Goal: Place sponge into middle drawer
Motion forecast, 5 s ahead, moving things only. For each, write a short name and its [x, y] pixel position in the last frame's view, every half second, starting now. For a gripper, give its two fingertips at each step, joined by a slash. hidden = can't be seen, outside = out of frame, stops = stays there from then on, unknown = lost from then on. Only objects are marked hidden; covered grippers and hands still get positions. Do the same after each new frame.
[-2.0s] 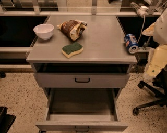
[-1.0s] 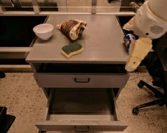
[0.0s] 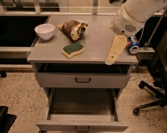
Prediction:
robot gripper: [109, 63]/[108, 26] [92, 57]/[93, 24] [87, 56]/[90, 25] [86, 57]/[90, 26] [79, 58]/[83, 29] [73, 60]/[76, 32] [68, 61]/[71, 35] [67, 63]/[71, 38] [68, 63]/[73, 39] stops

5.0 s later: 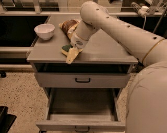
green and yellow sponge: [72, 50] [68, 46] [68, 41] [71, 48] [69, 53] [69, 57] [70, 58] [80, 78] [83, 85] [83, 86] [85, 92]
robot gripper: [68, 63]/[72, 40] [67, 52]/[68, 42] [67, 45]/[68, 38] [69, 53]/[71, 45] [67, 59]/[70, 48] [67, 63]/[72, 50] [67, 65]/[72, 51] [77, 83]/[82, 73] [81, 89]/[86, 80] [80, 90]/[84, 82] [82, 95]/[86, 89]

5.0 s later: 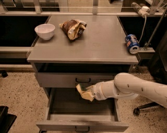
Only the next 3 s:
green and yellow sponge: [85, 92] [88, 96] [88, 99] [87, 103] [87, 107] [86, 110] [85, 112]
robot gripper: [82, 95]/[86, 89] [85, 99]/[89, 94] [85, 102]/[88, 96] [84, 105]/[87, 100] [83, 109]/[86, 103] [82, 112]/[85, 106] [80, 114]/[84, 106]

